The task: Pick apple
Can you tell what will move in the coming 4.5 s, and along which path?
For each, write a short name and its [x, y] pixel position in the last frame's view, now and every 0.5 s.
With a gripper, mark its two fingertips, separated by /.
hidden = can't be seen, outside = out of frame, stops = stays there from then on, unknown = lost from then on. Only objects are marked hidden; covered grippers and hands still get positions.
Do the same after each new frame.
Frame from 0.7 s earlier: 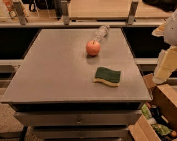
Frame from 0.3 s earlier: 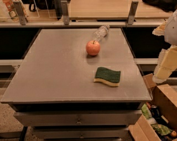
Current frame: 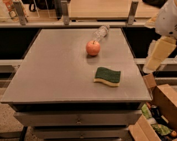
red apple: [93, 48] [93, 48] [93, 48] [93, 48] [93, 48] [93, 48] [92, 49] [91, 50] [94, 42] [97, 35]
robot gripper: [147, 71]/[145, 25] [132, 54]/[131, 12] [119, 46]/[119, 9] [107, 44]/[109, 12] [98, 47]/[102, 20] [94, 52]/[97, 29] [90, 55]/[93, 38] [88, 56]/[90, 44] [91, 50]/[92, 37] [93, 43]/[95, 29]

